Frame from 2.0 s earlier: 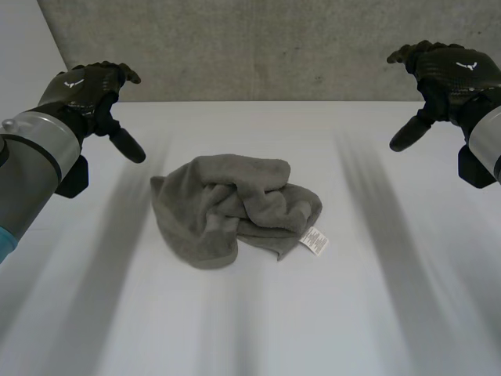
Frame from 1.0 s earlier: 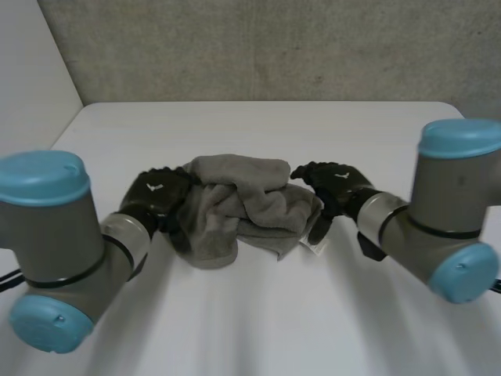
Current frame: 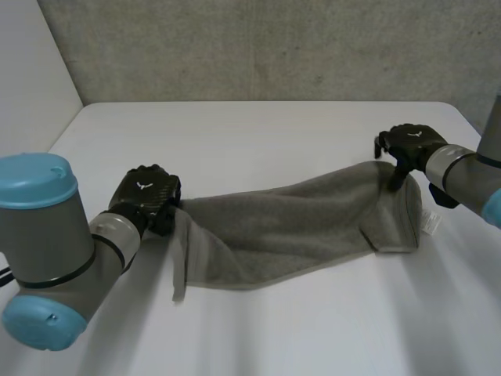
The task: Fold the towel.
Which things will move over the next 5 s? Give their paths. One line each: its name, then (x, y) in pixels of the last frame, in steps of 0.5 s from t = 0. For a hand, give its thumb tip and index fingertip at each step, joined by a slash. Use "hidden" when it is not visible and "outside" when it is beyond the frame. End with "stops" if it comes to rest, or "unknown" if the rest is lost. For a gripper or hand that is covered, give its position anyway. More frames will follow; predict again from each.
gray towel: (283, 227) (266, 227) (266, 226) (266, 225) (266, 225) (267, 219) (267, 166) (257, 52) (267, 195) (265, 201) (266, 199)
left hand: (167, 230)/(177, 202) (142, 203)/(145, 175) (172, 228)/(180, 194) (201, 253)/(215, 213) (224, 272)/(242, 230) (213, 252)/(227, 223) (175, 193)/(188, 170) outside (179, 223)/(195, 189) (174, 269)/(206, 215) (183, 262)/(209, 210)
right hand: (392, 187)/(377, 154) (384, 248)/(344, 186) (380, 231)/(350, 182) (377, 214)/(355, 177) (375, 200)/(361, 174) (381, 198)/(364, 173) (394, 193)/(369, 172) outside (366, 223)/(340, 193) (366, 228)/(342, 200) (375, 215)/(354, 187)

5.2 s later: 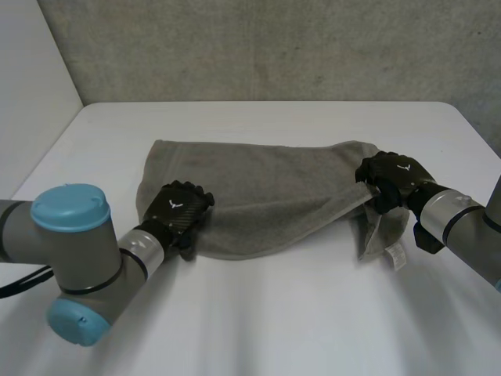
gray towel: (266, 198) (269, 194) (268, 202) (267, 206) (266, 208) (265, 211) (266, 208) stops
left hand: (189, 255)/(210, 205) (176, 237)/(191, 206) (163, 223)/(176, 192) (160, 243)/(173, 209) (159, 271)/(174, 235) (158, 299)/(174, 260) (143, 280)/(157, 244) (125, 248)/(134, 217) (119, 236)/(127, 205) (121, 237)/(129, 202) (133, 234)/(142, 198)
right hand: (379, 208)/(359, 179) (390, 207)/(367, 178) (381, 222)/(353, 196) (376, 230)/(346, 204) (373, 235)/(344, 209) (371, 240)/(342, 214) (370, 243)/(340, 216) (370, 245)/(339, 217) (369, 246)/(338, 219) stops

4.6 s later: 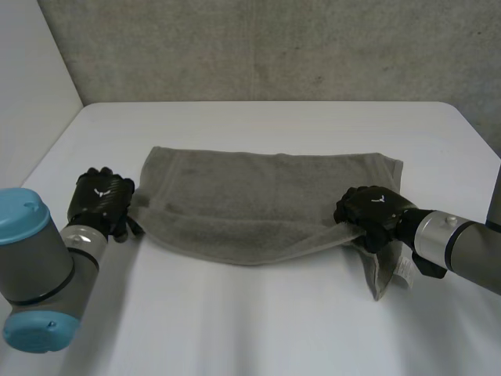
gray towel: (268, 208) (268, 208) (268, 208) (264, 189) (263, 180) (265, 186) (264, 196) stops
left hand: (121, 237)/(130, 201) (135, 233)/(146, 197) (138, 232)/(149, 200) (115, 195)/(123, 167) (98, 180)/(106, 154) (92, 198)/(102, 174) (90, 203)/(102, 181) (100, 193)/(111, 171) (119, 187)/(128, 163) (126, 190)/(135, 158) (117, 209)/(128, 155)
right hand: (369, 247)/(338, 220) (368, 249)/(338, 222) (368, 250)/(337, 223) (388, 221)/(359, 189) (412, 198)/(386, 167) (429, 193)/(406, 167) (433, 188)/(413, 167) (417, 183)/(398, 163) (400, 179)/(382, 158) (394, 185)/(374, 157) (406, 204)/(381, 161)

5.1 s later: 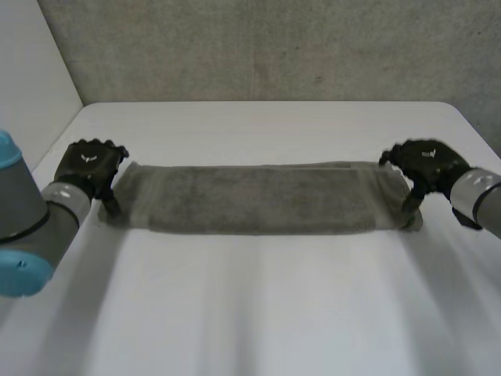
gray towel: (262, 199) (264, 199) (270, 202) (277, 205) (281, 208) (279, 208) (277, 208) (289, 216) (284, 219) (279, 219) (278, 219)
left hand: (115, 212)/(126, 154) (116, 226)/(127, 165) (145, 218)/(156, 153) (180, 204)/(193, 136) (206, 198)/(220, 128) (201, 218)/(212, 155) (197, 237)/(205, 178) (184, 227)/(191, 161) (177, 208)/(181, 139) (196, 199)/(203, 131) (255, 212)/(266, 148)
right hand: (408, 208)/(382, 162) (420, 211)/(404, 186) (401, 209)/(382, 175) (374, 206)/(350, 156) (353, 208)/(324, 147) (355, 227)/(328, 182) (357, 242)/(334, 210) (365, 222)/(339, 190) (280, 232)/(253, 206) (267, 223)/(240, 178) (337, 226)/(321, 164)

